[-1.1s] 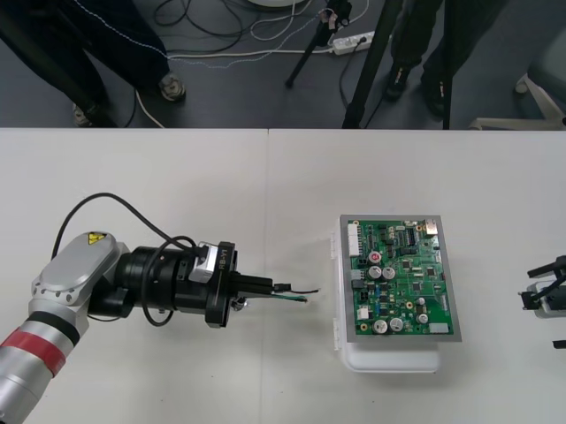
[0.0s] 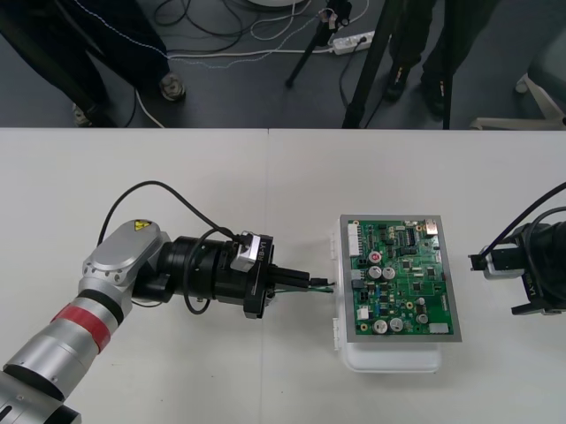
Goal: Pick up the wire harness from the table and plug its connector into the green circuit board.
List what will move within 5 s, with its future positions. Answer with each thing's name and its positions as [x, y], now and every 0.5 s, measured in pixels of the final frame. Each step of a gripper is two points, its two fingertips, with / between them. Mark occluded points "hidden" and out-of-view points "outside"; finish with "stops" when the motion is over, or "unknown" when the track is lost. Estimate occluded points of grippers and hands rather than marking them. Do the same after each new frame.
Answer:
robot's left gripper: [303, 288]/[304, 287] [317, 290]/[317, 288] [323, 293]/[323, 291] [324, 290]/[324, 289] [325, 291]/[325, 289] [327, 291]/[327, 289] [330, 292]/[330, 290] [332, 292]/[332, 290] [333, 291]/[333, 289] stops
robot's right gripper: [513, 302]/[498, 247] [500, 295]/[489, 241] [471, 295]/[461, 241] [459, 300]/[448, 246] [453, 302]/[442, 248] stops

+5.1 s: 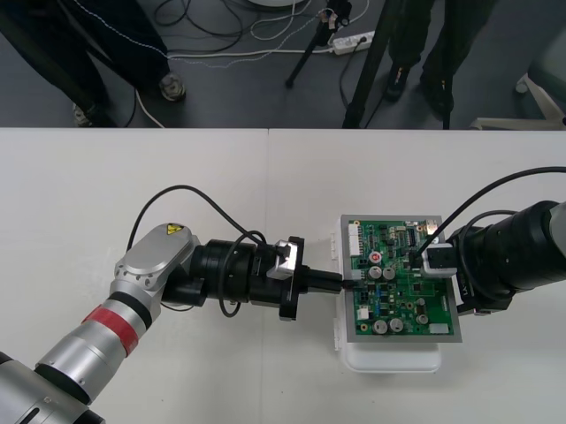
robot's left gripper: [336, 291]/[336, 288] [315, 306]/[320, 251] [251, 313]/[260, 251] [178, 319]/[190, 253] [108, 340]/[128, 265] [70, 336]/[93, 259] [69, 337]/[96, 257] [72, 342]/[100, 259] stops
robot's right gripper: [449, 303]/[438, 250] [449, 303]/[438, 250] [451, 303]/[441, 249] [505, 295]/[498, 238] [541, 287]/[536, 224] [554, 282]/[541, 207] outside/[553, 240] stops

